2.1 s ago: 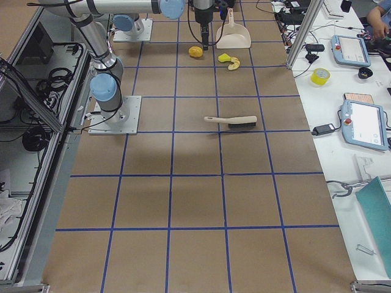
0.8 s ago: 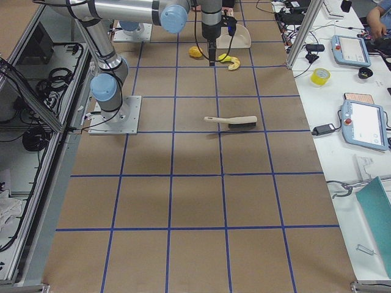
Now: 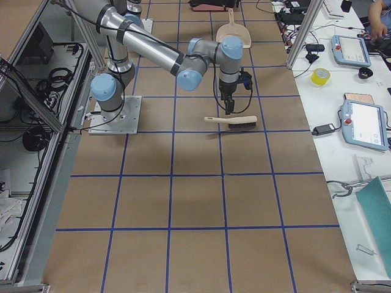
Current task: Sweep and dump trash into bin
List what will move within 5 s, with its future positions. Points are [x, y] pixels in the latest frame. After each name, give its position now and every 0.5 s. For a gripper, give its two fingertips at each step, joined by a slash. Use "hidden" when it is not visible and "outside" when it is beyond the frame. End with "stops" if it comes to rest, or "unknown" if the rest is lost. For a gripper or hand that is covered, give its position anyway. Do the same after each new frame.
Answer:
cream hand brush with black bristles: [235, 121] [235, 121] [235, 121] [235, 121] [235, 119] [236, 108] [234, 93] [228, 76] [225, 68] [224, 63] [223, 54]
yellow sponge piece: hidden hidden hidden [224, 58] [224, 58] hidden hidden [224, 58] [224, 58] [225, 55] [226, 46]
curved yellow-orange croissant piece: hidden hidden hidden [235, 63] [235, 63] [235, 63] [235, 63] [235, 63] [234, 62] [235, 59] [239, 53]
robot's left gripper: [237, 9]/[226, 12] [240, 15]/[229, 17] [239, 19]/[228, 20] [236, 23]/[225, 23] [235, 26]/[224, 26] [234, 29]/[223, 29] [232, 31]/[225, 31] [230, 31]/[228, 31] stops
robot's right gripper: [223, 101]/[227, 114] [217, 110]/[220, 124] [215, 114]/[219, 127] [216, 118]/[218, 127] [216, 120]/[217, 124] [219, 112]/[220, 116] [217, 88]/[217, 92] [212, 70]/[211, 73] [209, 65]/[209, 68] [208, 62]/[208, 65] [207, 51]/[206, 54]

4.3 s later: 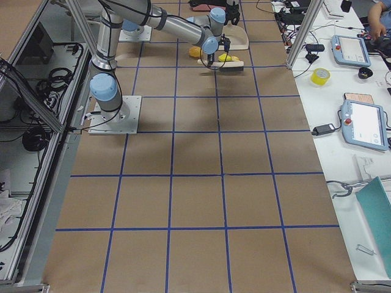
cream hand brush with black bristles: [224, 65] [223, 57] [222, 48] [222, 42] [224, 40] [218, 43] [206, 50] [198, 55] [197, 51] [197, 47] [201, 43]
beige dustpan: [232, 36] [231, 36] [231, 36] [231, 36] [230, 35] [225, 35] [215, 34] [208, 34] stops
orange round lump: [195, 52] [195, 52] [195, 52] [195, 52] [195, 52] [196, 52] [196, 51] [196, 50] [198, 47] [199, 44] [201, 40]
yellow sponge piece: [224, 58] [225, 49] [227, 40] [227, 35] [226, 33] [221, 32] [212, 33] [205, 33] [204, 33] [205, 33] [208, 33]
curved yellow-orange croissant piece: [234, 61] [238, 55] [241, 49] [242, 45] [241, 42] [234, 41] [222, 40] [214, 40] stops
robot's left gripper: [229, 31]/[228, 31] [229, 31]/[228, 31] [229, 31]/[228, 31] [229, 31]/[228, 31] [229, 31]/[228, 31] [224, 27]/[223, 27] [214, 27]/[213, 27] [208, 27]/[206, 27] stops
robot's right gripper: [209, 64]/[209, 67] [206, 55]/[206, 58] [207, 44]/[206, 46] [209, 34]/[208, 37] [208, 30]/[206, 33] [205, 36]/[204, 38] [190, 45]/[189, 48] [180, 51]/[179, 54] [179, 50]/[178, 53] [186, 43]/[184, 46] [191, 36]/[190, 38]

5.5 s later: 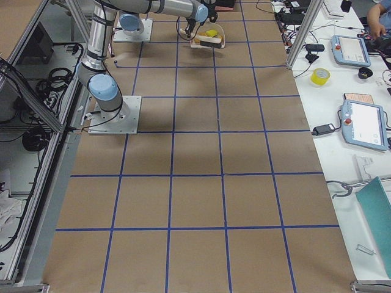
cream hand brush with black bristles: [205, 40] [213, 52] [221, 63] [227, 77] [232, 92] [236, 108] [237, 115] [237, 118] [237, 121] stops
beige dustpan: [208, 34] hidden hidden hidden hidden hidden hidden hidden hidden hidden [234, 4]
robot's left gripper: [208, 28]/[207, 28] [210, 27]/[209, 27] [215, 9]/[214, 10] outside outside outside outside outside outside outside outside
robot's right gripper: [191, 36]/[189, 38] [193, 38]/[192, 40] [201, 55]/[200, 58] [211, 77]/[211, 81] [214, 95]/[214, 99] [217, 109]/[217, 113] [219, 116]/[219, 120] [219, 119]/[219, 123] [218, 120]/[218, 124] [217, 118]/[218, 126] [219, 115]/[219, 126]

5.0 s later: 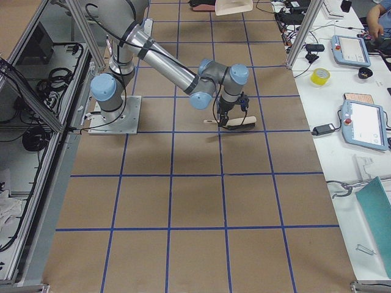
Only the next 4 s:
beige dustpan: [234, 4] [236, 19] [234, 28] [234, 33] [234, 35] stops
robot's left gripper: [233, 0]/[232, 0] [236, 18]/[235, 18] [235, 25]/[234, 25] [235, 29]/[234, 28] [236, 31]/[233, 31] [241, 25]/[231, 25] [238, 16]/[228, 16] [234, 7]/[224, 9] outside
robot's right gripper: [219, 114]/[219, 126] [218, 113]/[218, 125] [218, 105]/[218, 118] [216, 85]/[215, 98] [213, 58]/[211, 70] [210, 50]/[210, 62] stops

